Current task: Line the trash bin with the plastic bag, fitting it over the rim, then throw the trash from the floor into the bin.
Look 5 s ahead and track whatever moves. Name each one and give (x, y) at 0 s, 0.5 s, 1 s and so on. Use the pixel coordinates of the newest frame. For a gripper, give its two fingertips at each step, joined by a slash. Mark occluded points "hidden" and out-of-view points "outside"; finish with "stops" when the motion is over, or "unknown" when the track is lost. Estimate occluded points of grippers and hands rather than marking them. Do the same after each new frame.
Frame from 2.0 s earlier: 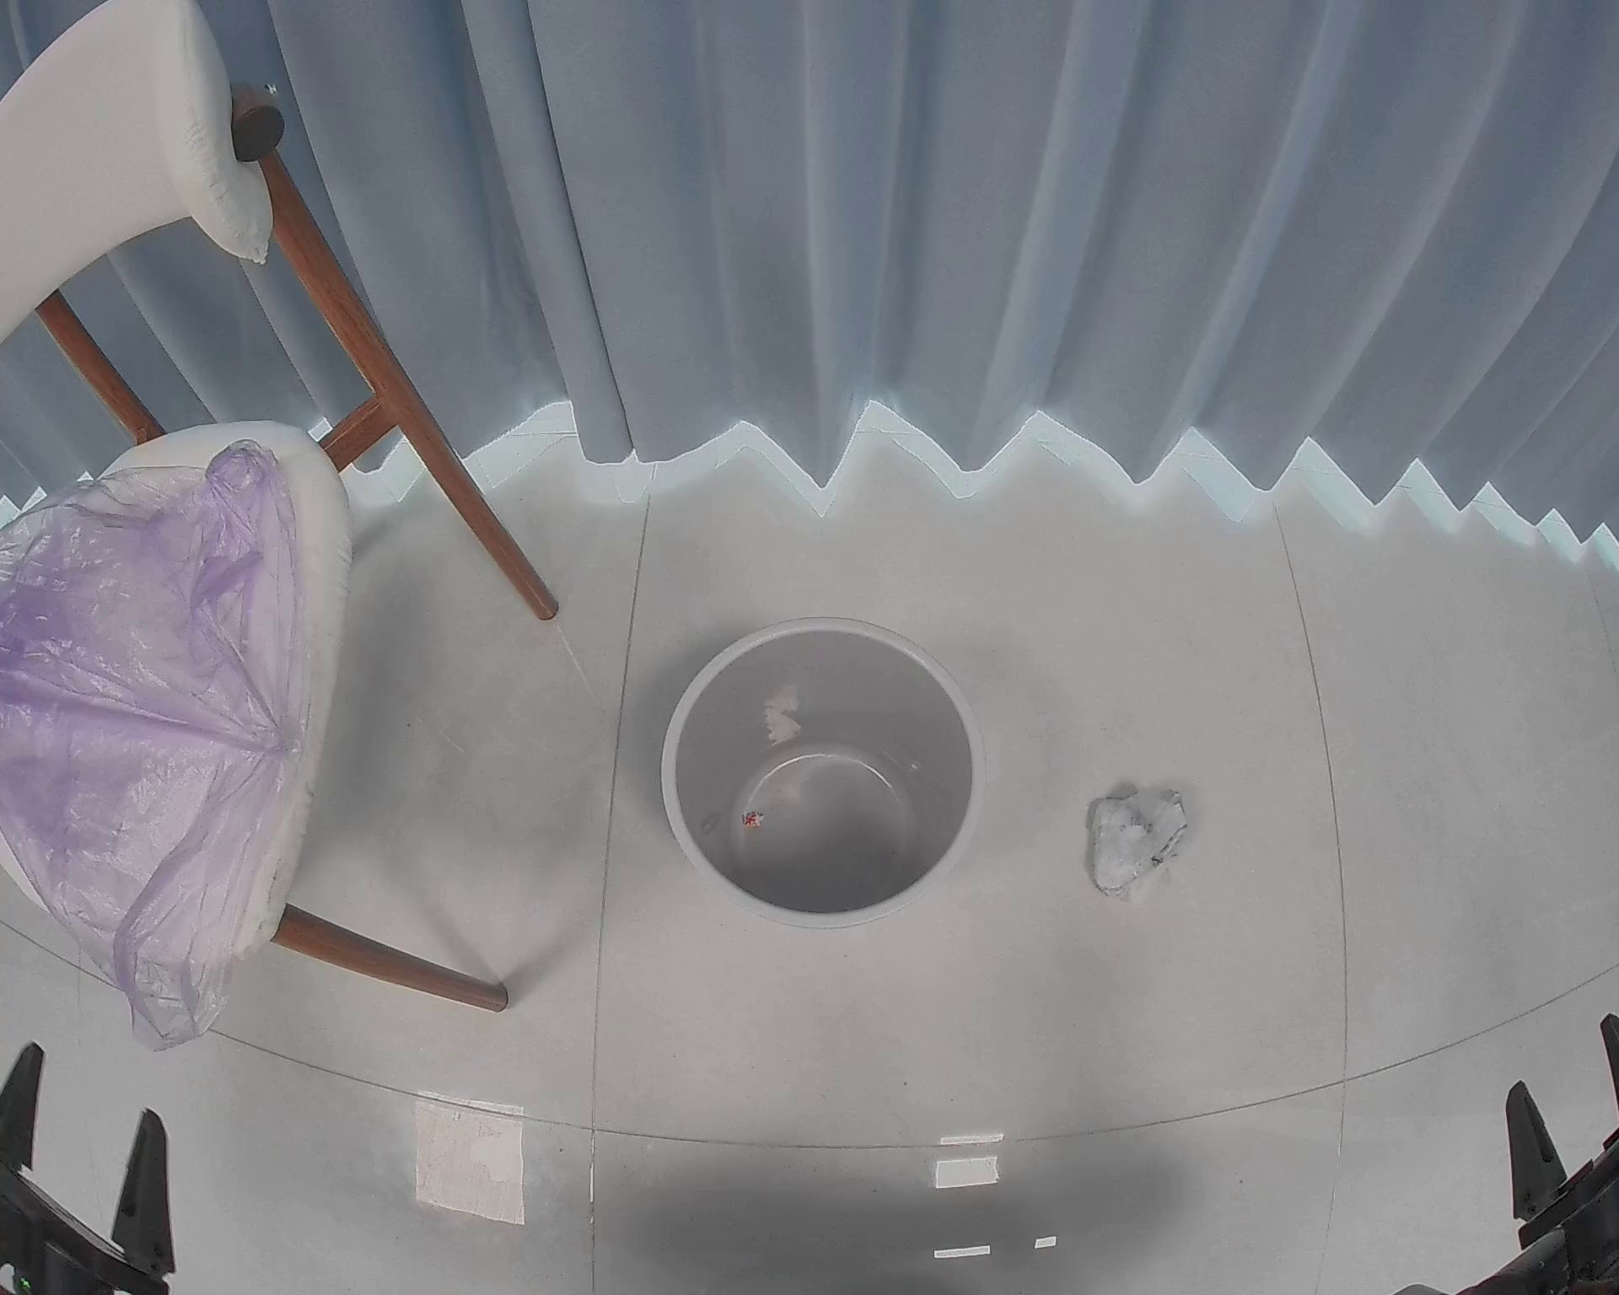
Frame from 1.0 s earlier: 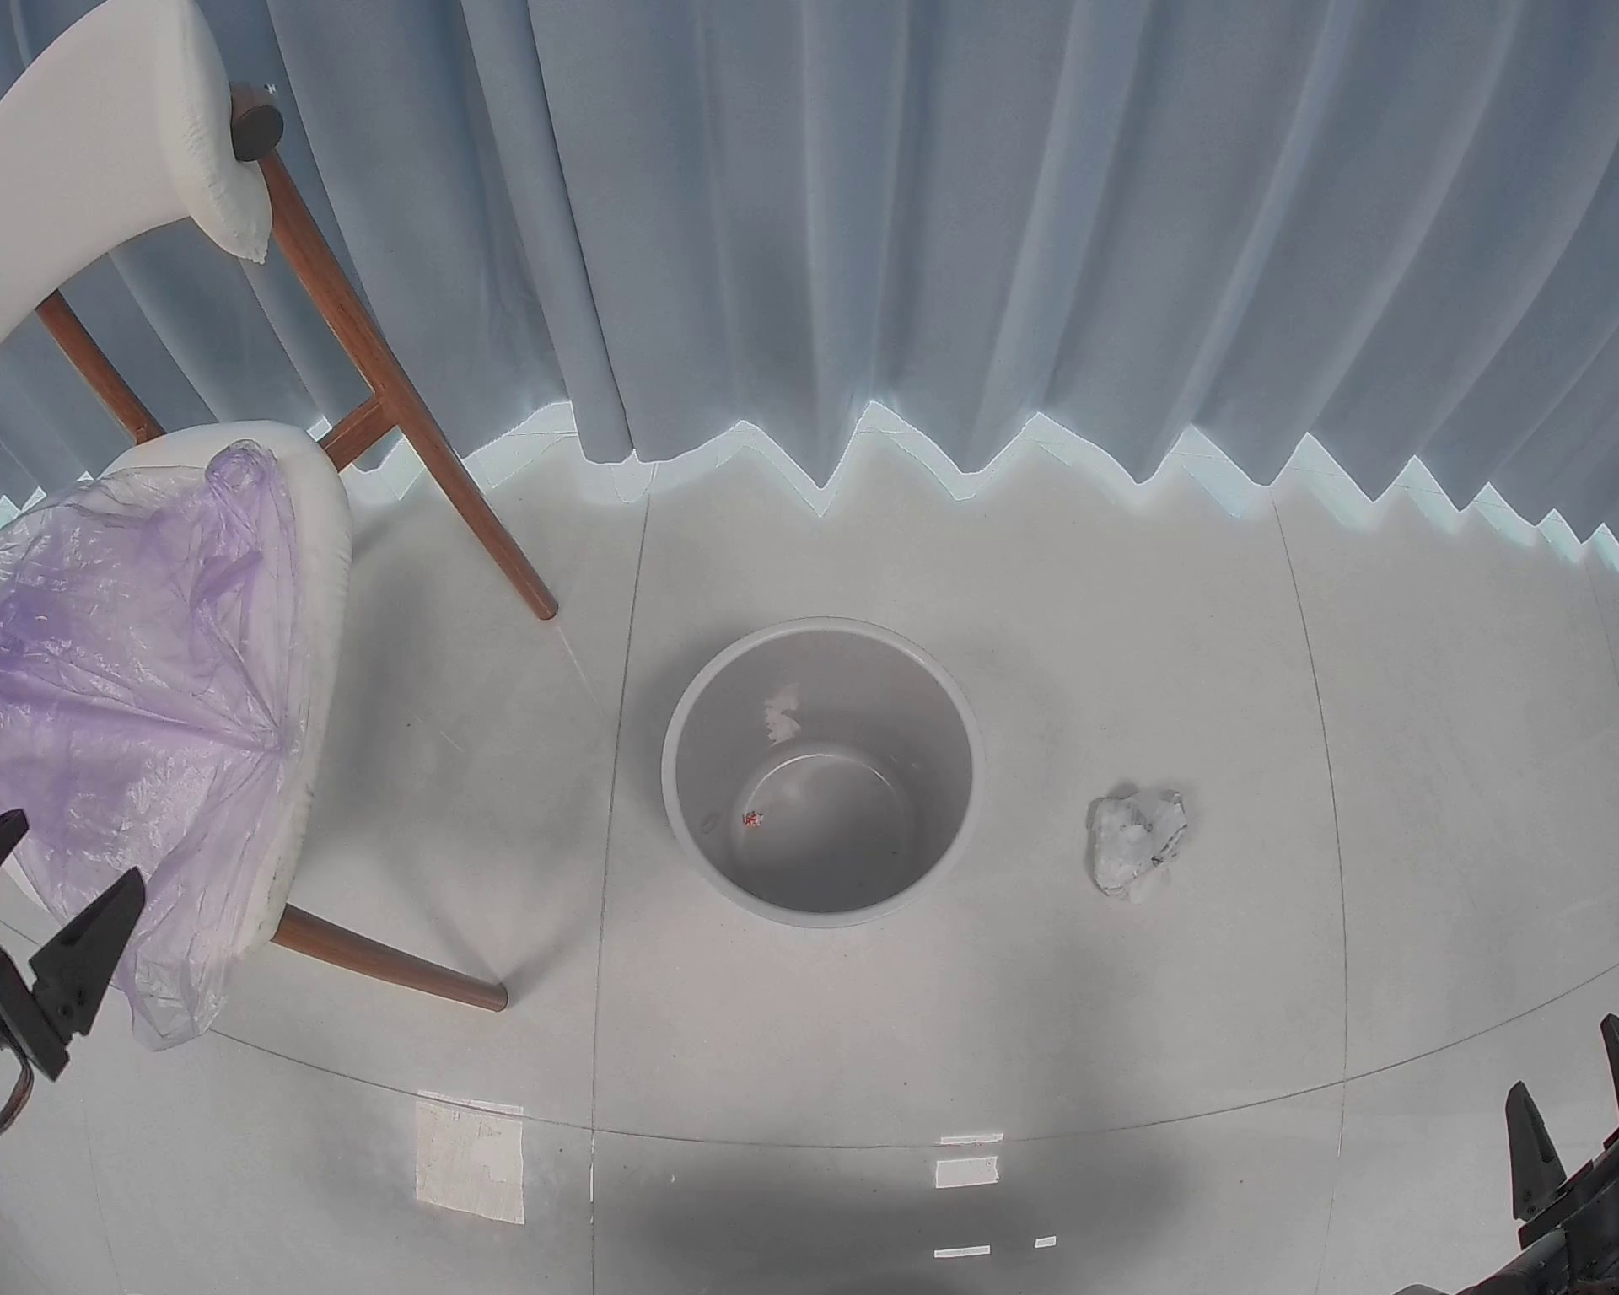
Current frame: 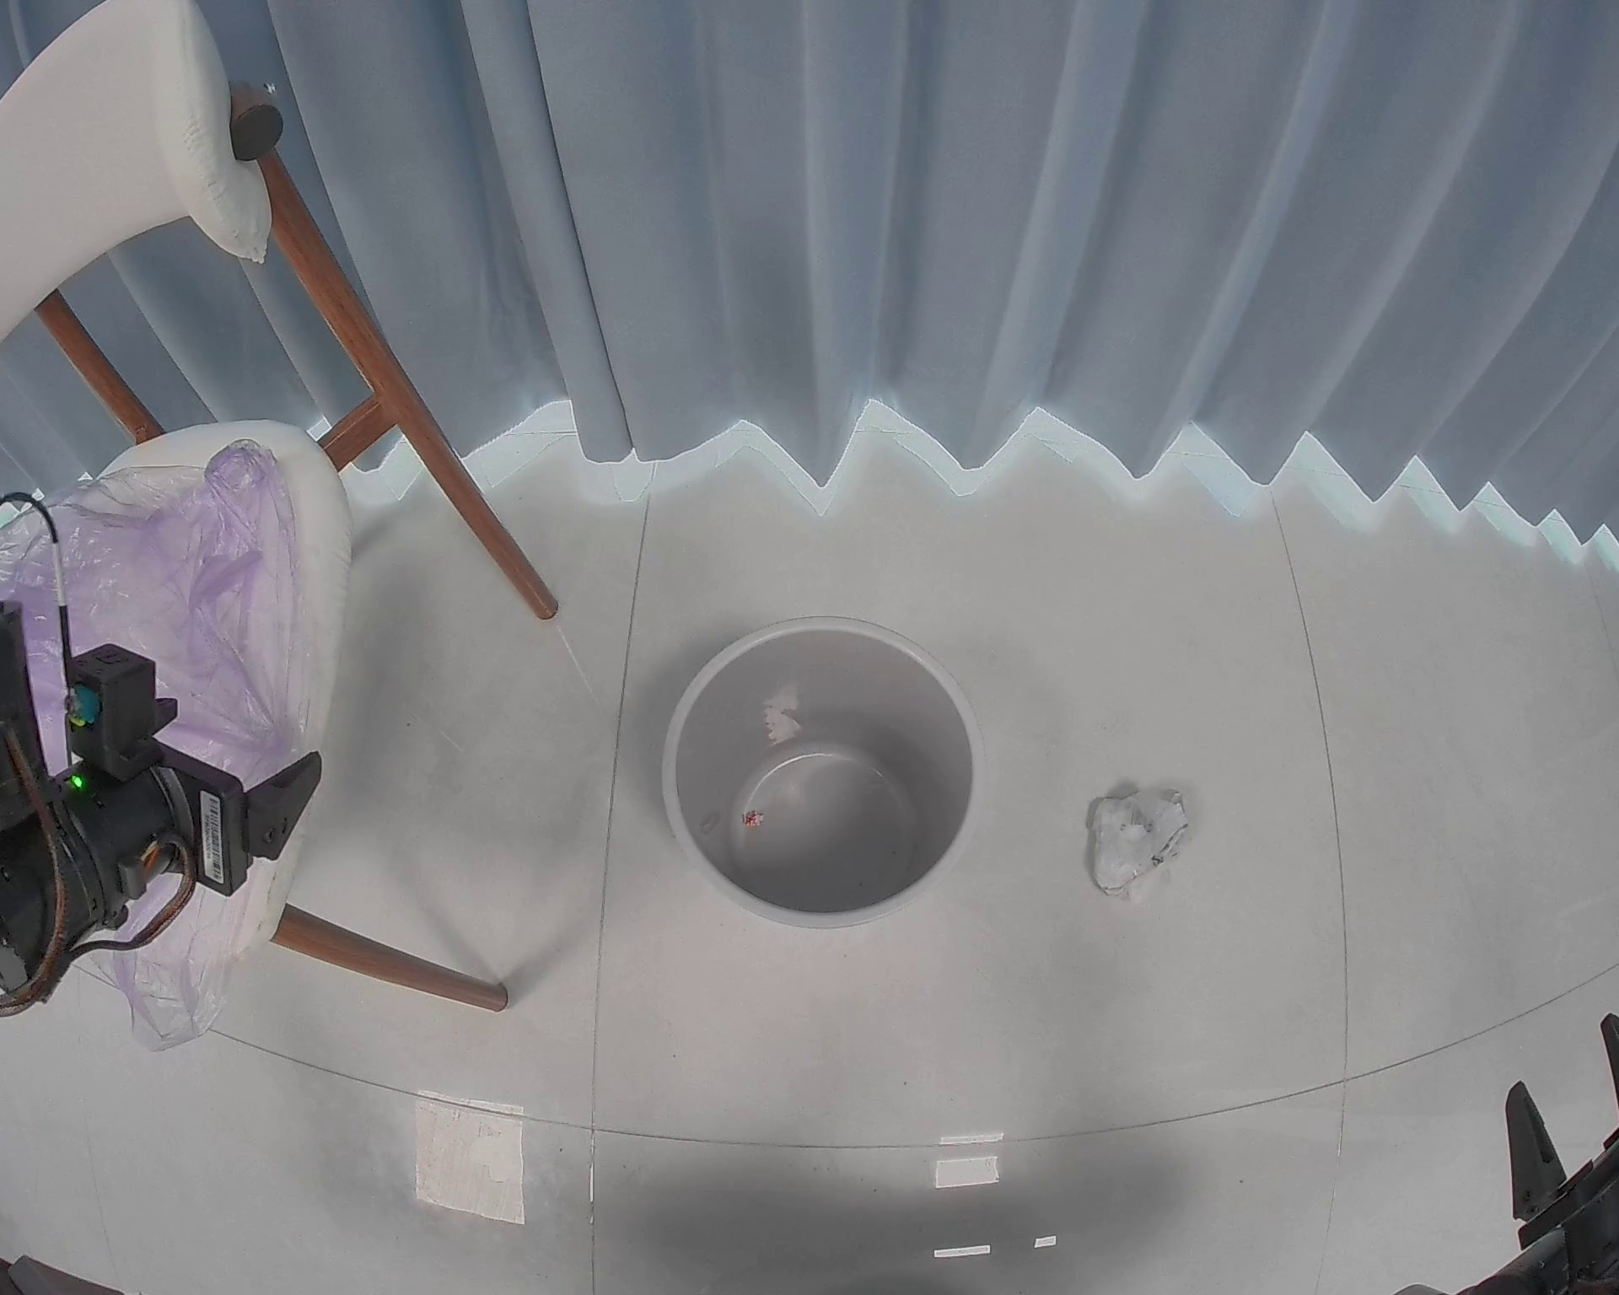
purple plastic bag: (144, 713) (146, 713) (148, 713) (155, 712) (183, 706) (211, 699) (283, 706) (448, 698) (653, 685) (714, 708) (761, 728)
robot's left gripper: (179, 709)/(313, 764) (207, 678)/(340, 726) (217, 666)/(347, 713) (272, 690)/(287, 696) (240, 656)/(248, 659) (252, 619)/(260, 620) (389, 619)/(396, 621) (596, 555)/(604, 556) (868, 439)/(881, 437) (974, 426)/(986, 424) (752, 551)/(760, 552)

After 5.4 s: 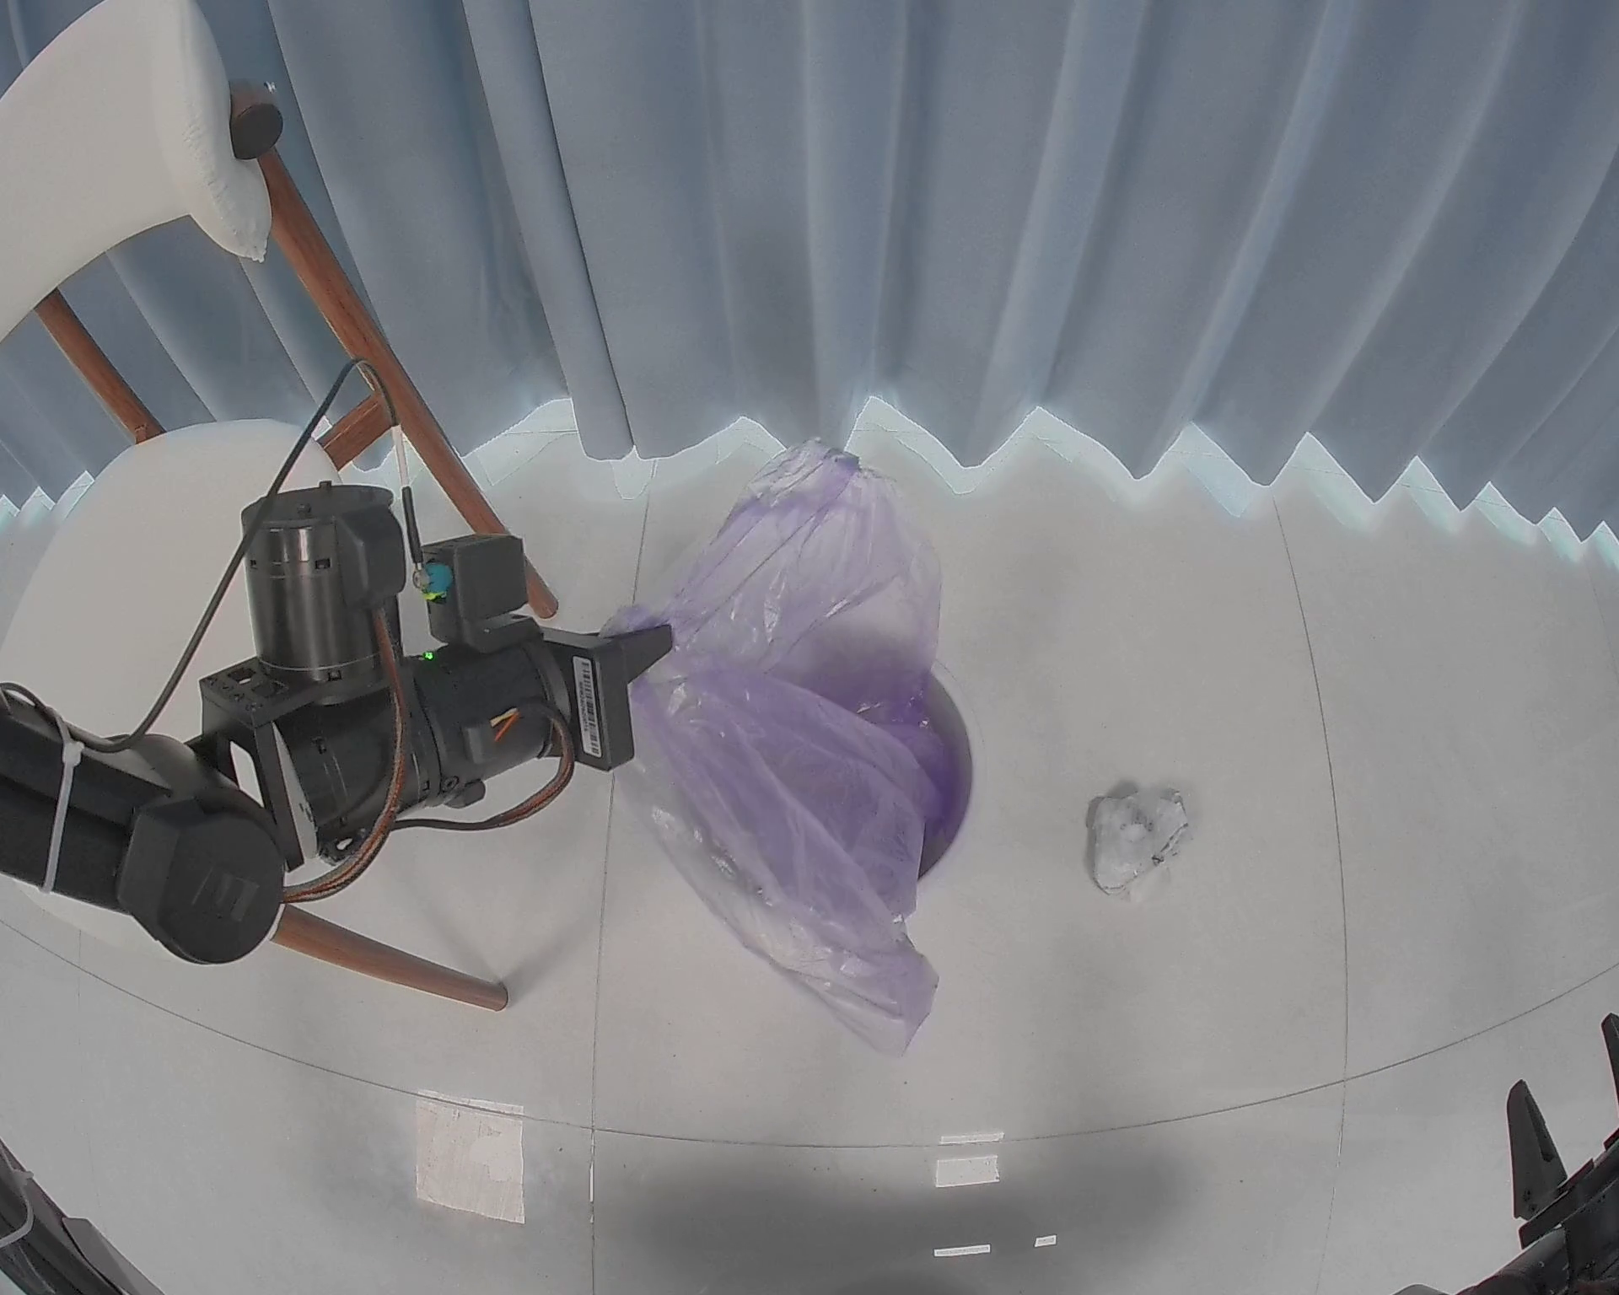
purple plastic bag: (799, 744) (792, 784) (787, 837) (802, 905) (822, 930) (832, 949) (840, 966) (848, 976) (850, 961) (853, 945) (854, 933)
robot's left gripper: (656, 636)/(665, 638) (693, 689)/(701, 691) (720, 696)/(728, 698) (772, 798)/(781, 802) (810, 850)/(819, 856) (876, 928)/(881, 938) (870, 1011)/(874, 1021) (864, 1004)/(868, 1014) (854, 991)/(859, 1001) (859, 980)/(865, 989) (748, 892)/(860, 1009)
robot's right gripper: (1520, 1088)/(1606, 1027) (1520, 1088)/(1606, 1027) (1520, 1088)/(1606, 1027) (1541, 1067)/(1617, 1018) (1503, 997)/(1544, 957) (1201, 876)/(1283, 894) (900, 867)/(1032, 892) (851, 863)/(986, 879) (898, 880)/(915, 882) (911, 855)/(919, 856) (957, 835)/(965, 836)

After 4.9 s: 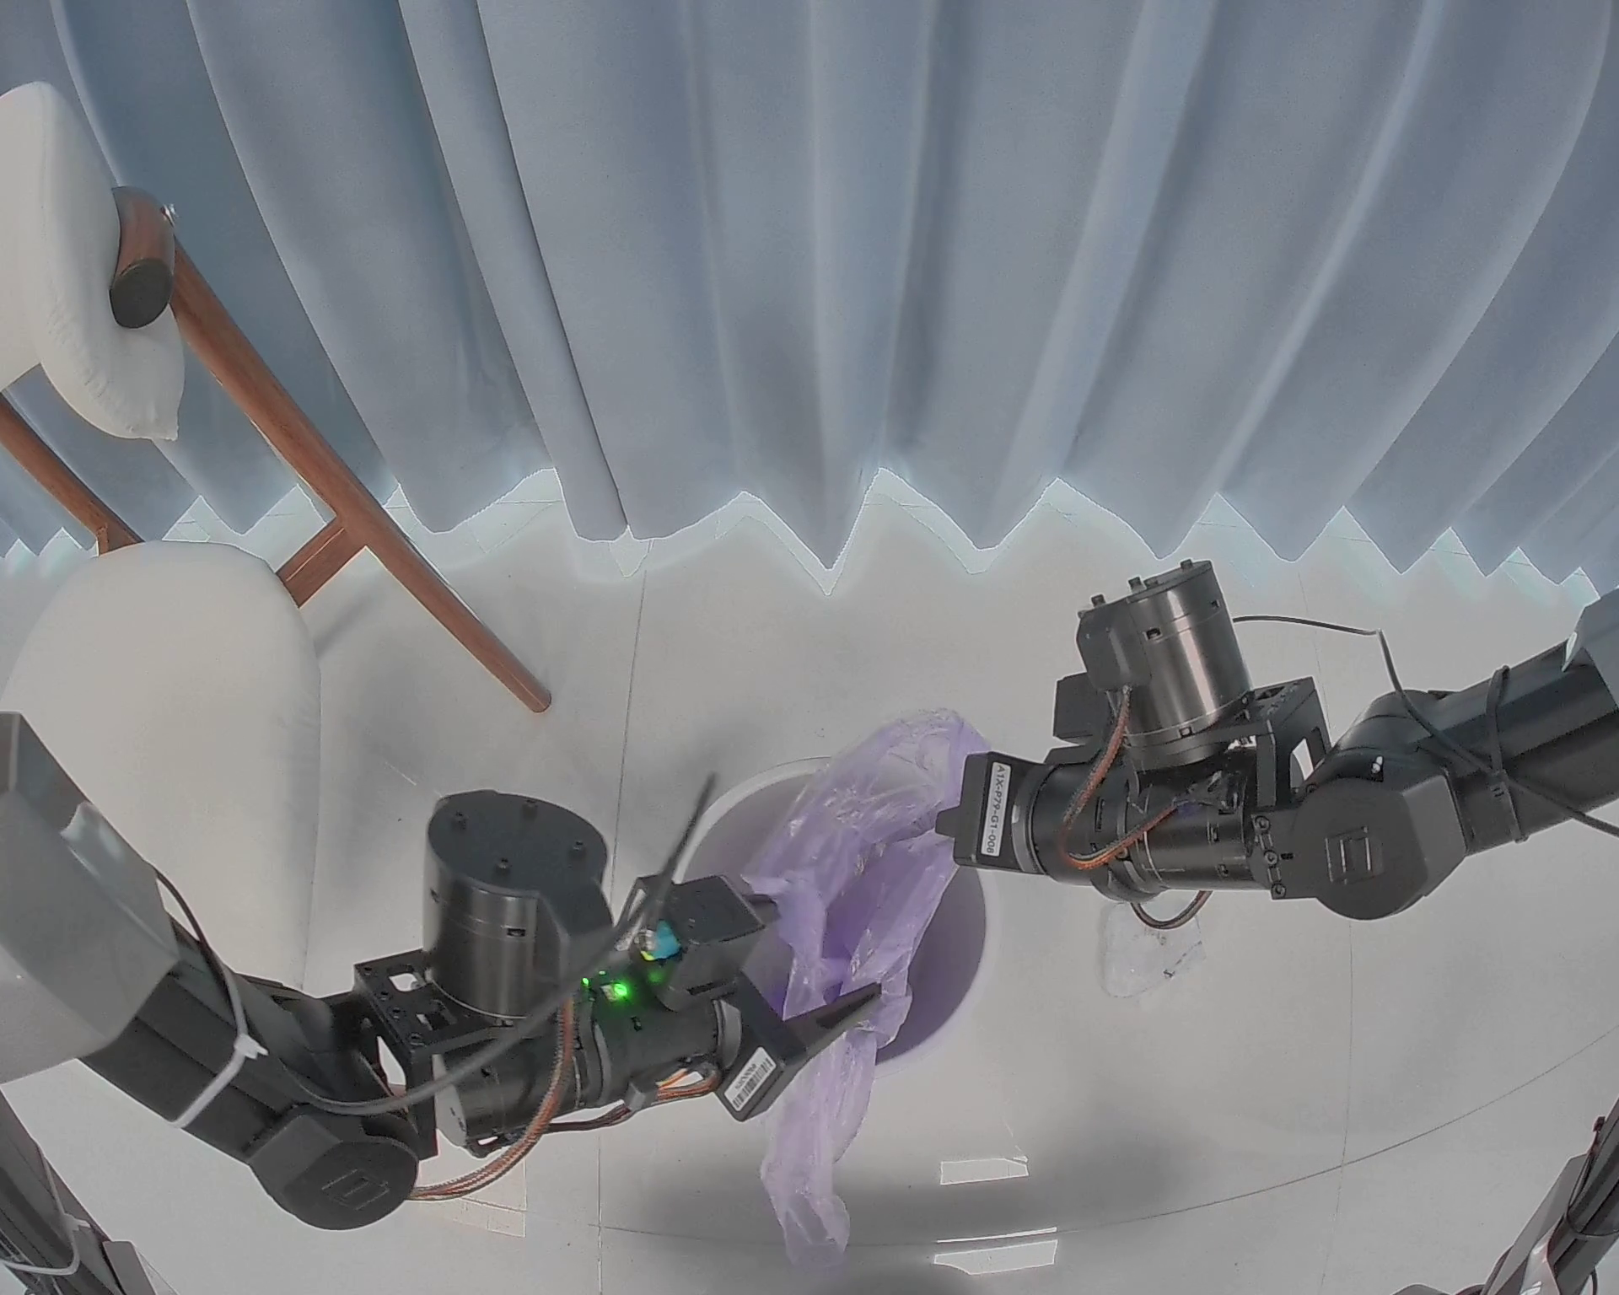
purple plastic bag: (855, 933) (849, 932) (844, 930) (840, 923) (843, 898) (839, 853) (830, 800) (839, 827) (836, 840) (841, 820) (832, 821)
robot's left gripper: (799, 908)/(869, 988) (674, 958)/(792, 1088) (675, 991)/(794, 1099) (704, 990)/(757, 1026) (680, 951)/(687, 954) (684, 824)/(691, 825) (648, 800)/(655, 800) (609, 832)/(615, 833) (596, 890)/(602, 891) (594, 833)/(621, 834) (550, 798)/(670, 800)
robot's right gripper: (947, 829)/(955, 831) (972, 834)/(980, 835) (980, 830)/(988, 831) (1003, 841)/(1011, 842) (1115, 859)/(1121, 859) (1065, 739)/(1071, 741) (1068, 725)/(1074, 726) (1071, 787)/(1076, 787) (1071, 843)/(1076, 843) (1071, 757)/(1077, 758) (1066, 749)/(1146, 791)

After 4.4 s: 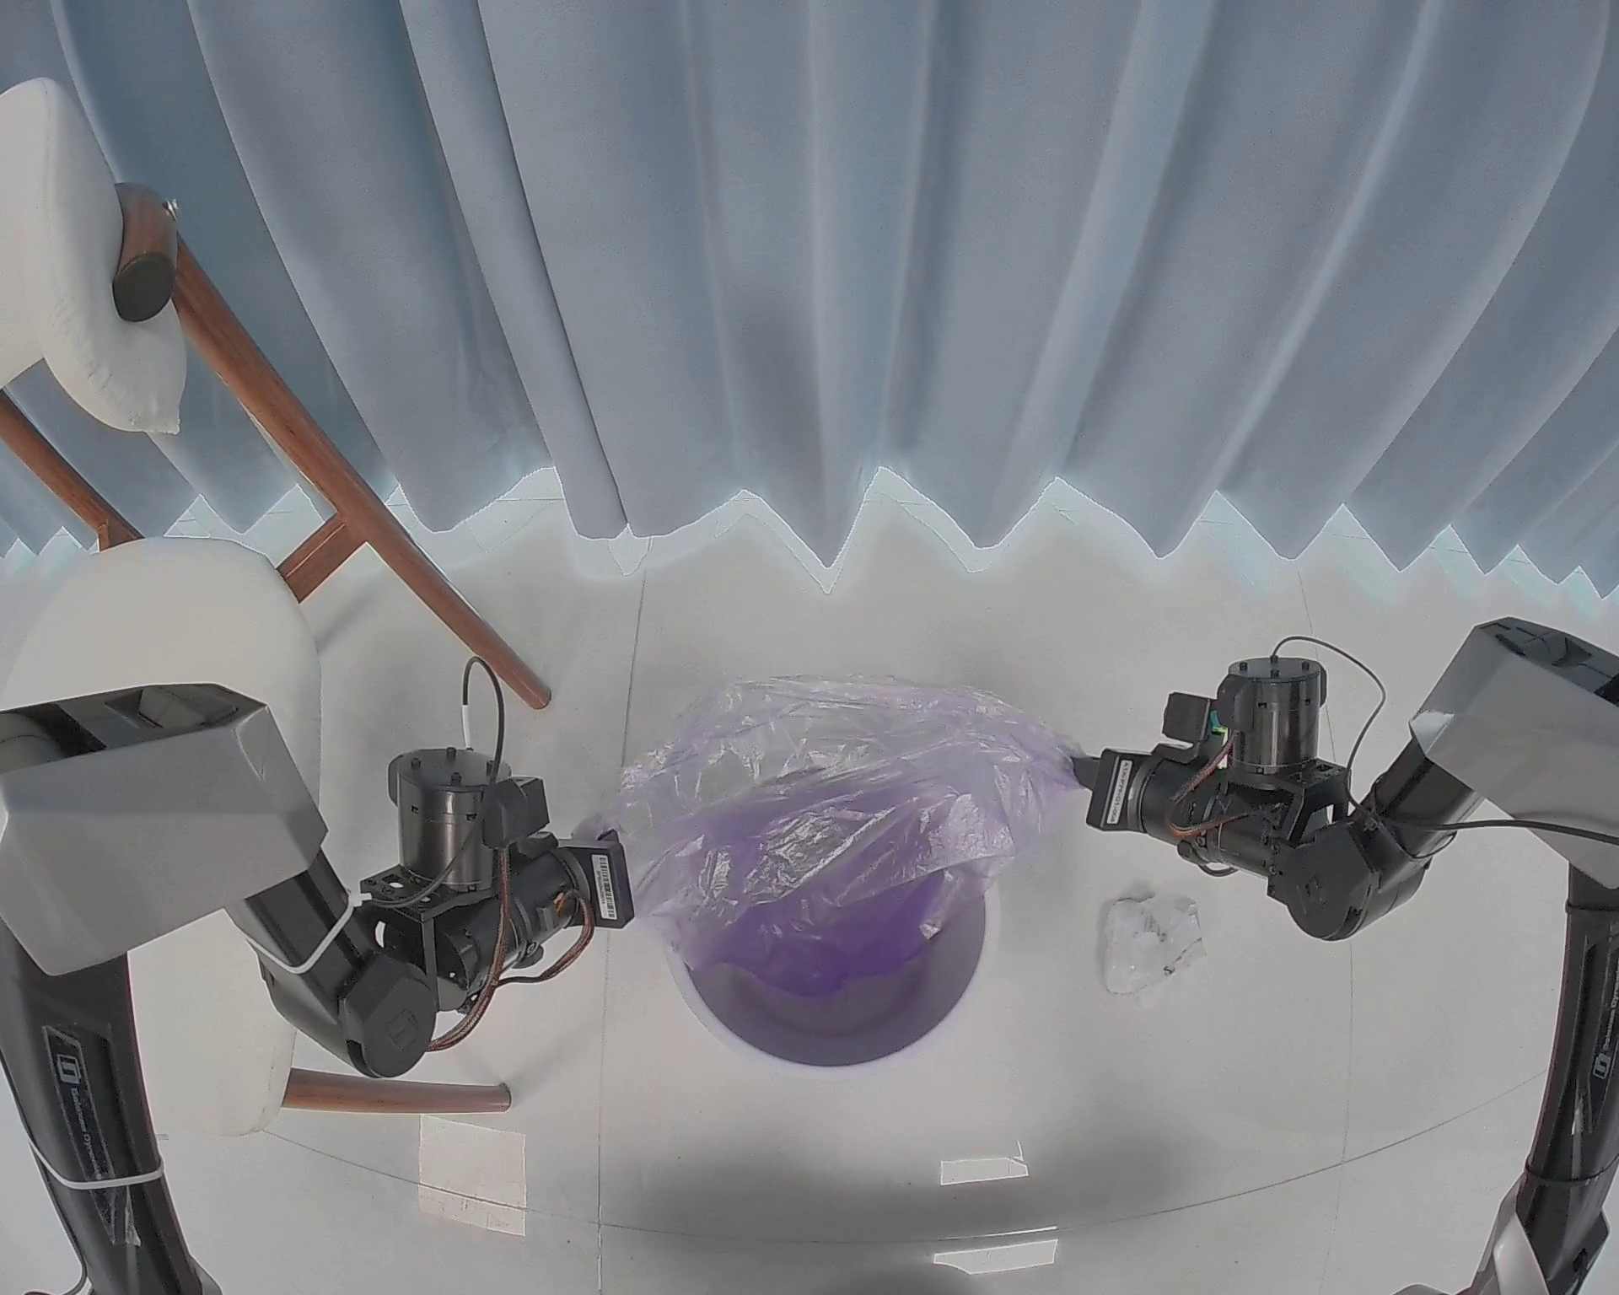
purple plastic bag: (842, 819) (834, 821) (826, 822) (823, 824) (824, 826) (813, 864) (806, 911) (817, 936) (828, 961) (835, 971) (842, 981)
robot's left gripper: (604, 838)/(612, 838) (549, 802)/(669, 805) (544, 786)/(666, 787) (558, 801)/(684, 807) (545, 815)/(673, 825) (527, 869)/(652, 899) (490, 940)/(609, 980) (498, 982)/(612, 1025) (518, 978)/(629, 1018) (528, 1000)/(637, 1046) (532, 1008)/(639, 1056)
robot's right gripper: (1069, 768)/(1075, 769) (1057, 725)/(1139, 755) (990, 792)/(1074, 887) (878, 789)/(973, 879) (941, 882)/(947, 887) (988, 999)/(995, 1002) (990, 1092)/(998, 1094) (1026, 1065)/(1033, 1066) (1038, 1033)/(1044, 1035) (1035, 1002)/(1041, 1004) (1063, 1017)/(1069, 1018)

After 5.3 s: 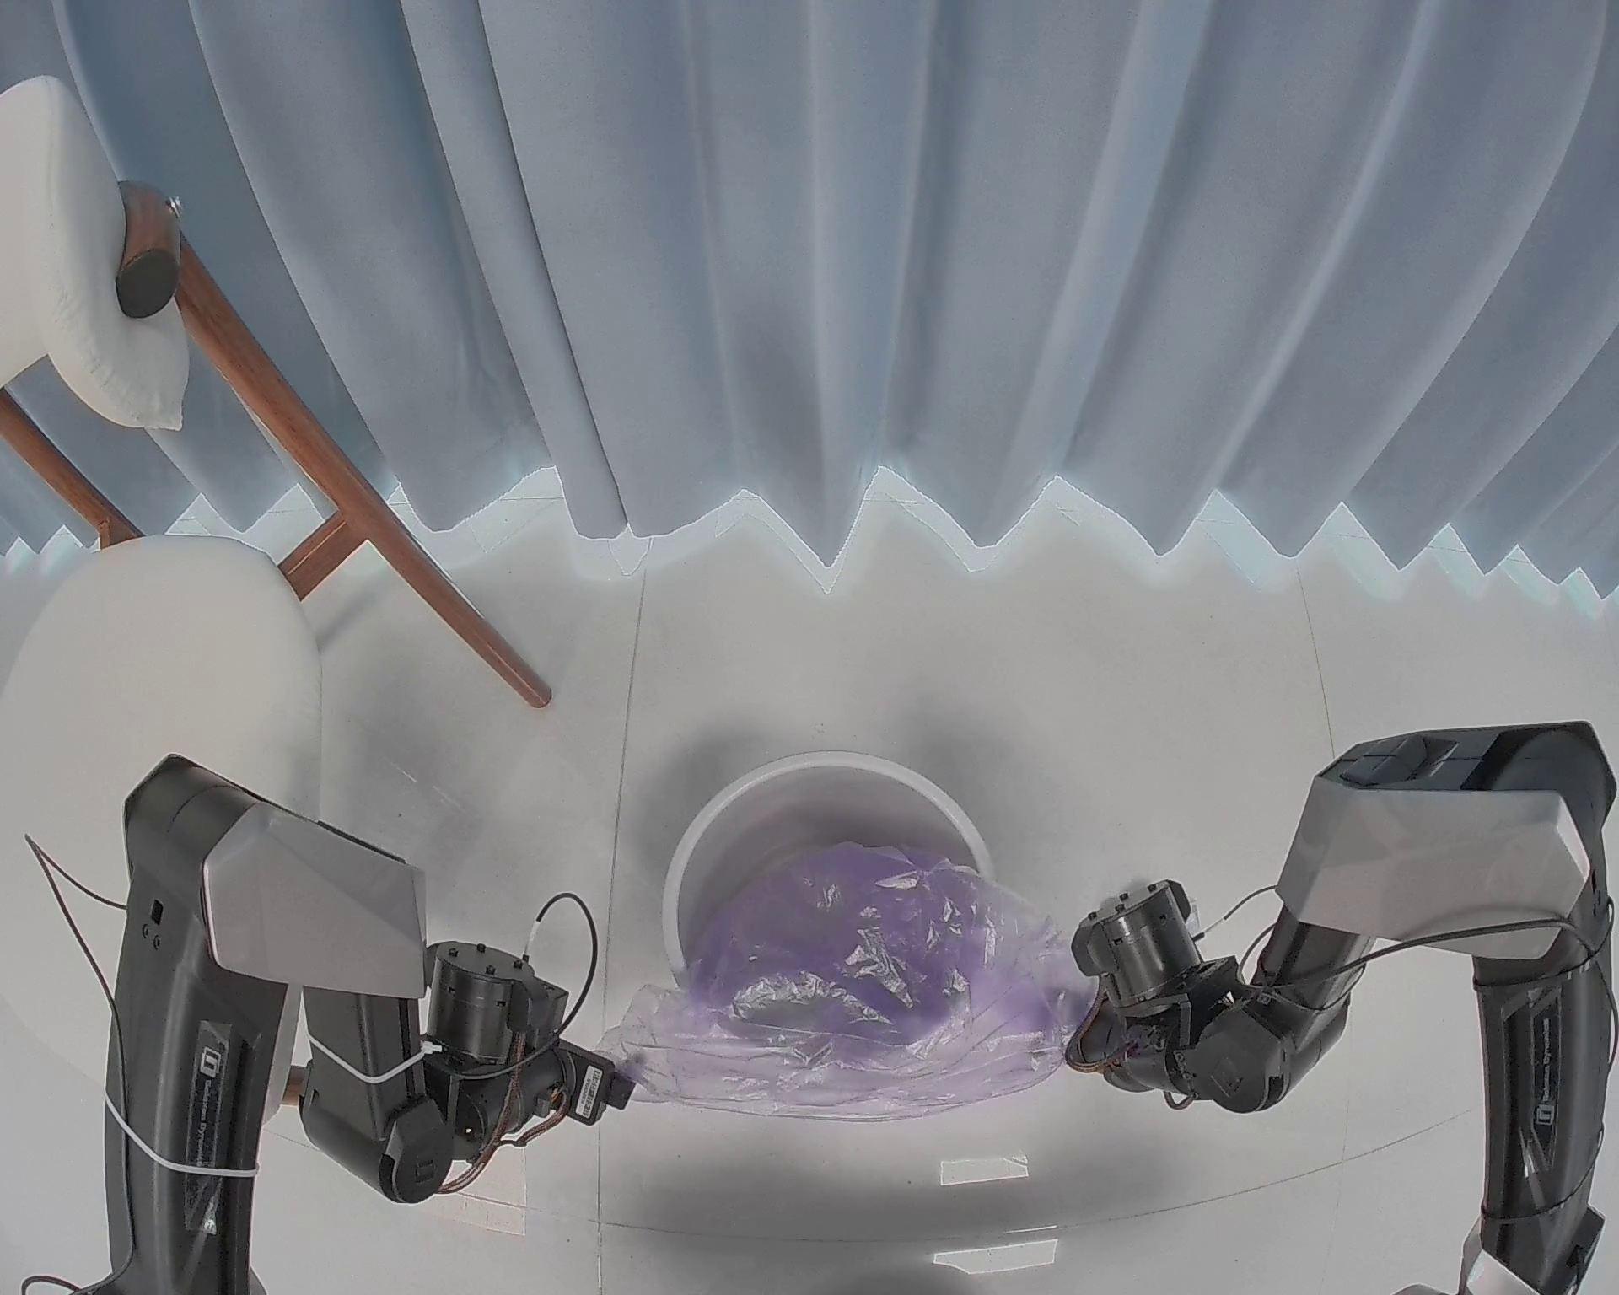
purple plastic bag: (847, 991) (850, 954) (855, 948) (855, 943) (850, 941) (854, 939) (866, 938) (866, 940) (868, 959) (913, 964) (916, 964)
robot's left gripper: (529, 1012)/(635, 1059) (530, 914)/(639, 949) (524, 870)/(636, 901) (524, 869)/(641, 906) (513, 852)/(633, 892) (640, 906)/(745, 1008) (716, 893)/(803, 978) (709, 830)/(714, 834) (725, 811)/(730, 815) (778, 812)/(785, 814) (790, 793)/(797, 795)
robot's right gripper: (1063, 1028)/(1069, 1029) (1040, 952)/(1047, 954) (1011, 1013)/(1116, 1002) (975, 1000)/(1068, 923) (1004, 889)/(1020, 877) (1016, 865)/(1022, 861) (1019, 855)/(1025, 852) (1018, 835)/(1024, 833) (1018, 834)/(1024, 831) (1039, 811)/(1045, 809) (1045, 811)/(1050, 810)

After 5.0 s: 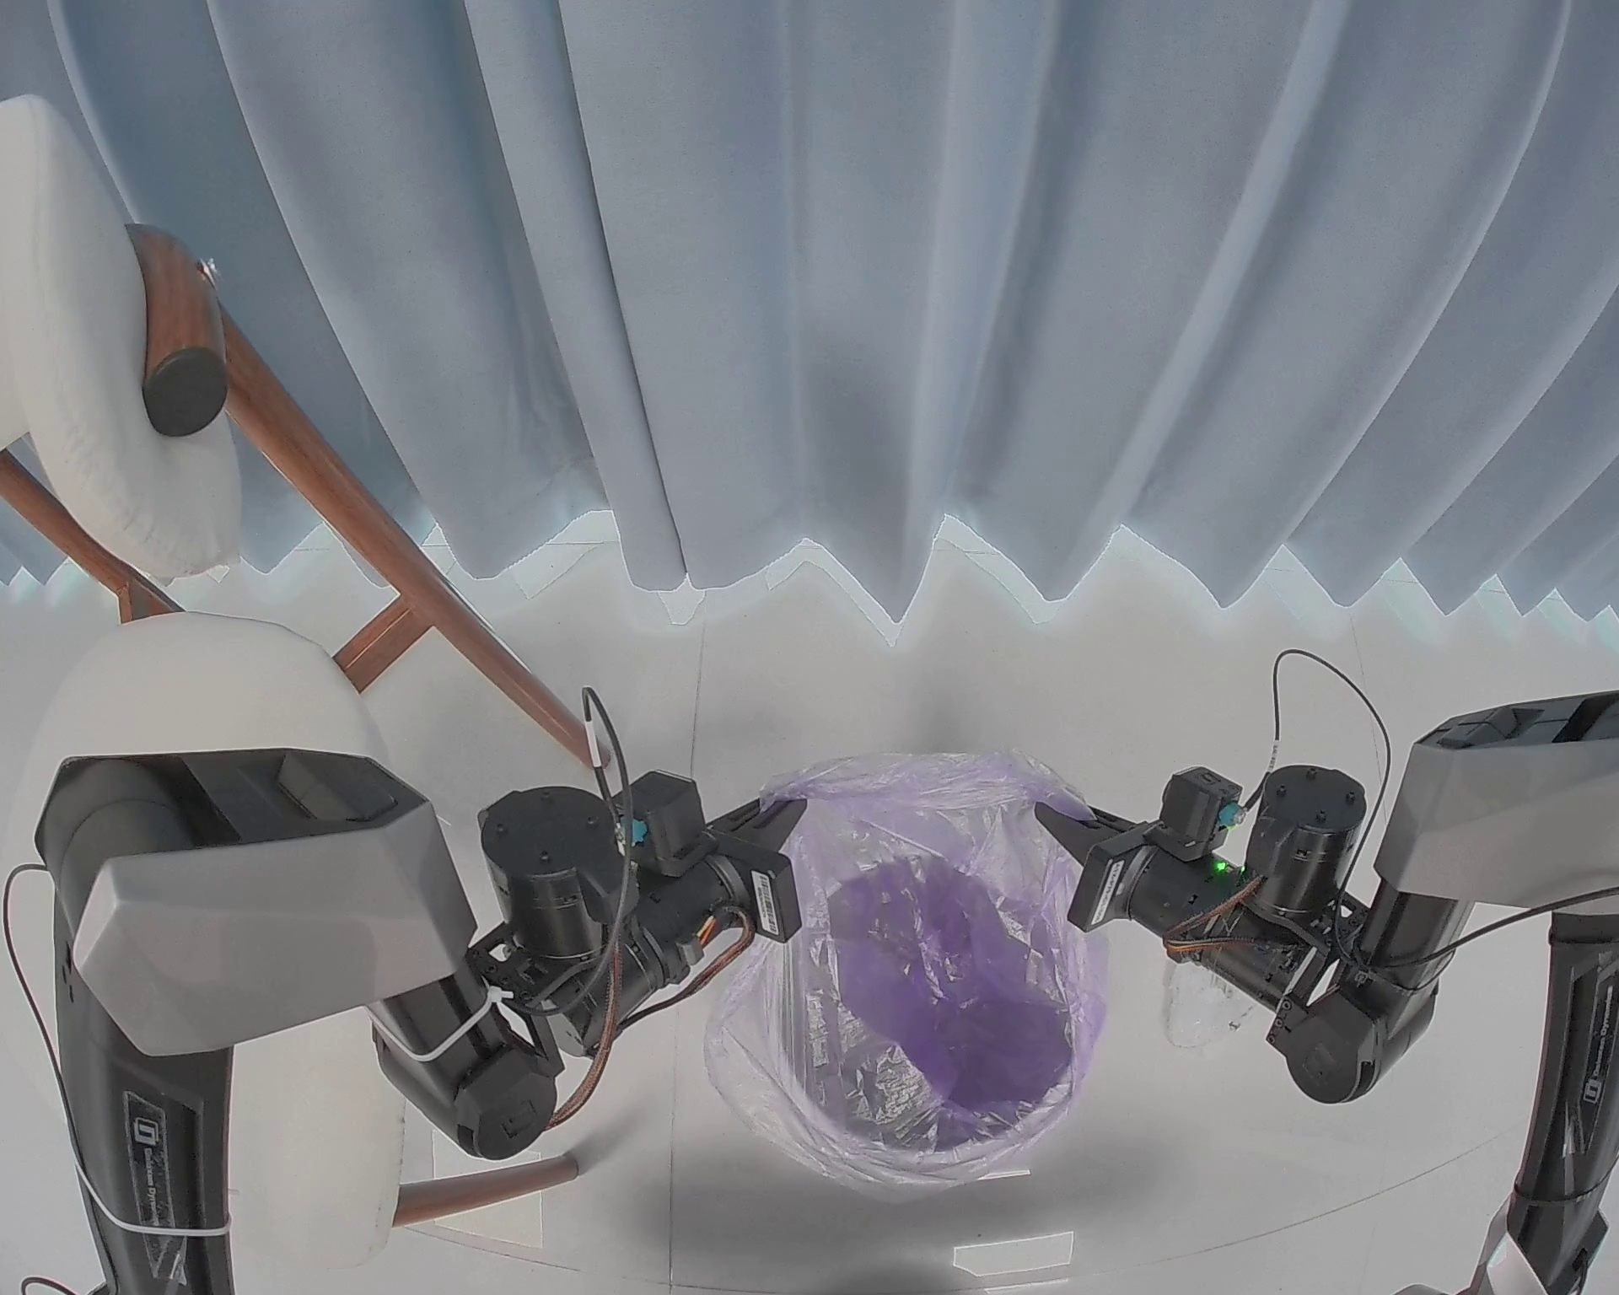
purple plastic bag: (916, 964) (889, 964) (877, 971) (876, 982) (875, 994) (875, 1001) (875, 998) (872, 997) stops
robot's left gripper: (790, 793)/(797, 795) (773, 770)/(780, 769) (740, 791)/(747, 790) (726, 795)/(732, 794) (728, 836)/(734, 836) (690, 835)/(696, 834) (694, 868)/(700, 867) (686, 867)/(703, 862) (627, 904)/(720, 862) (587, 949)/(690, 906) (698, 956)/(798, 934)
robot's right gripper: (1045, 811)/(1050, 810) (1044, 820)/(1050, 818) (1044, 828)/(1049, 827) (1045, 805)/(1049, 805) (1044, 814)/(1048, 815) (1028, 832)/(1032, 833) (1011, 849)/(1074, 863) (1048, 890)/(1116, 906) (1076, 900)/(1144, 918) (1086, 914)/(1157, 932) (1084, 929)/(1156, 945)

